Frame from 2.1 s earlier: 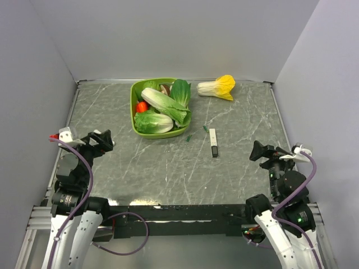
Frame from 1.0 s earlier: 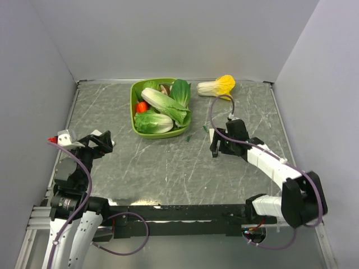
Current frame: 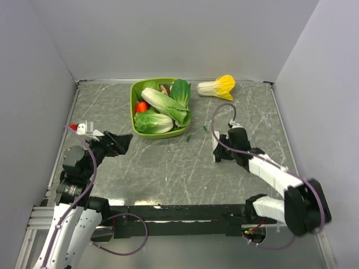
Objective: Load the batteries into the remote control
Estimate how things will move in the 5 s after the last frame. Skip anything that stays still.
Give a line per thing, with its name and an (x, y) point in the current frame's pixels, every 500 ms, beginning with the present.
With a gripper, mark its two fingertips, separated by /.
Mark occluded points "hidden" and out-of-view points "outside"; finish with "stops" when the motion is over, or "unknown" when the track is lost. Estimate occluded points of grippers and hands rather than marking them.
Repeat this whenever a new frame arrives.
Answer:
slim white remote control: (217, 147) (204, 143) (192, 148) (190, 150) (189, 149) (183, 148) hidden hidden hidden hidden (190, 167)
robot's left gripper: (116, 135)/(131, 134) (157, 142)/(164, 146) (180, 147)/(186, 153) (190, 150)/(194, 157) (191, 151)/(193, 154) (177, 143)/(182, 146) (176, 166)/(180, 170) (177, 168)/(181, 172) (176, 168)/(179, 172) (178, 167)/(182, 172) (161, 157)/(178, 168)
robot's right gripper: (214, 152)/(219, 153) (202, 150)/(204, 149) (193, 156)/(194, 153) (191, 159)/(191, 157) (190, 163)/(191, 158) (195, 148)/(207, 142) (193, 155)/(208, 152) (185, 164)/(196, 163) (186, 161)/(189, 162) (189, 161)/(192, 161) (196, 162)/(199, 163)

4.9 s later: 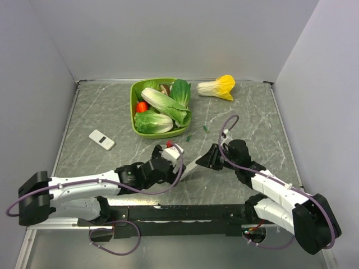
slim white remote control: (191, 167) (186, 168) (184, 173) (184, 172) (181, 171) (176, 171) (174, 171) (174, 171) (174, 171) (175, 171) (170, 169)
long white battery cover: (191, 166) (186, 168) (184, 172) (184, 172) (181, 171) (176, 170) (174, 170) (174, 170) (174, 170) (175, 170) (170, 169)
robot's left gripper: (165, 158)/(181, 171) (144, 158)/(160, 159) (137, 156)/(153, 153) (138, 157)/(154, 153) (141, 162)/(156, 158) (139, 162)/(153, 157) (132, 161)/(145, 155) (131, 162)/(144, 156) (131, 162)/(145, 156) (132, 163)/(145, 156) (143, 166)/(152, 161)
robot's right gripper: (196, 161)/(199, 162) (195, 163)/(198, 165) (192, 169)/(199, 173) (198, 167)/(212, 168) (194, 173)/(204, 173) (188, 179)/(192, 179) (182, 171)/(189, 163) (182, 174)/(185, 167) (182, 177)/(185, 169) (185, 177)/(187, 172) (175, 176)/(178, 172)

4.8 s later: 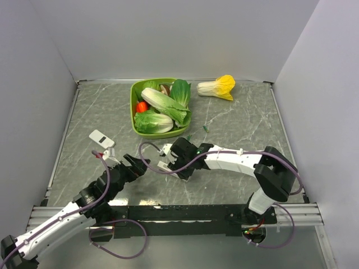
slim white remote control: (173, 171) (165, 166) (162, 164) (161, 166) (161, 168) (160, 169) (161, 170) (161, 171) (160, 170) (156, 167) (154, 163)
long white battery cover: (173, 171) (166, 166) (163, 164) (163, 165) (162, 167) (162, 168) (162, 169) (163, 171) (162, 171) (161, 168) (189, 161)
robot's left gripper: (136, 166)/(148, 160) (146, 155)/(149, 155) (151, 155)/(154, 162) (160, 161)/(161, 168) (162, 164)/(163, 171) (162, 167)/(163, 169) (162, 168)/(163, 171) (163, 169)/(163, 172) (161, 167)/(161, 171) (157, 163)/(157, 166) (153, 158)/(155, 161)
robot's right gripper: (181, 177)/(183, 172) (171, 176)/(174, 172) (169, 174)/(170, 169) (169, 176)/(170, 171) (168, 178)/(169, 173) (168, 179)/(169, 174) (166, 178)/(166, 170) (165, 177)/(165, 172) (165, 177)/(165, 172) (167, 178)/(167, 173) (186, 162)/(188, 159)

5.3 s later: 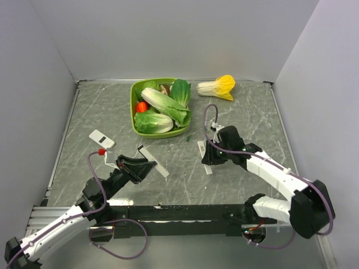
slim white remote control: (153, 161) (154, 161) (155, 161) (159, 166) (161, 169) (162, 169) (163, 161) (164, 158) (163, 158) (161, 159) (158, 161)
long white battery cover: (205, 157) (214, 161) stops
robot's left gripper: (153, 159)/(155, 161) (154, 159)/(156, 161) (156, 159)/(157, 162) (160, 163)/(161, 167) (163, 167)/(164, 171) (163, 167)/(164, 172) (156, 156)/(161, 166) (154, 151)/(163, 150) (157, 153)/(164, 151) (160, 152)/(162, 151) (156, 154)/(158, 154)
robot's right gripper: (203, 162)/(207, 161) (212, 165)/(217, 164) (208, 166)/(221, 164) (184, 169)/(190, 156) (173, 184)/(173, 169) (167, 186)/(167, 177) (170, 175)/(171, 170) (170, 170)/(174, 165) (169, 169)/(173, 165) (167, 171)/(171, 166) (167, 169)/(181, 156)

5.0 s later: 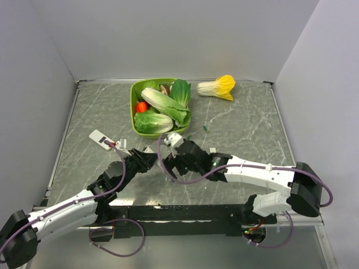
small green battery: (206, 129) hidden hidden hidden hidden hidden hidden hidden hidden (164, 166) (164, 166)
robot's right gripper: (166, 171)/(179, 158) (194, 147)/(210, 144) (198, 134)/(209, 133) (201, 126)/(206, 126) (204, 130)/(208, 129) (205, 129)/(206, 129) (210, 135)/(211, 135) (195, 140)/(195, 139) (174, 160)/(174, 160) (164, 168)/(164, 167) (164, 167)/(164, 167)

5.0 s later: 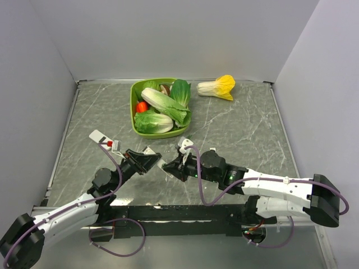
slim white remote control: (159, 162) (158, 160) (157, 159) (157, 159) (157, 159) (158, 160) (165, 168) (169, 170) stops
small green battery: (164, 166) (163, 165) (163, 164) (163, 164) (164, 165) (165, 167) (170, 177) (174, 179) stops
robot's left gripper: (159, 154)/(160, 154) (159, 154)/(160, 155) (157, 152)/(158, 152) (157, 151)/(157, 151) (157, 151)/(157, 151) (158, 153)/(159, 153) (166, 160)/(167, 161) (172, 161)/(173, 162) stops
robot's right gripper: (164, 167)/(164, 167) (164, 169)/(164, 169) (162, 167)/(163, 165) (161, 168)/(163, 164) (160, 170)/(165, 163) (164, 174)/(171, 162) (177, 172)/(179, 156) (176, 180)/(173, 169) (174, 180)/(172, 171) (173, 180)/(171, 174) (172, 180)/(171, 174)

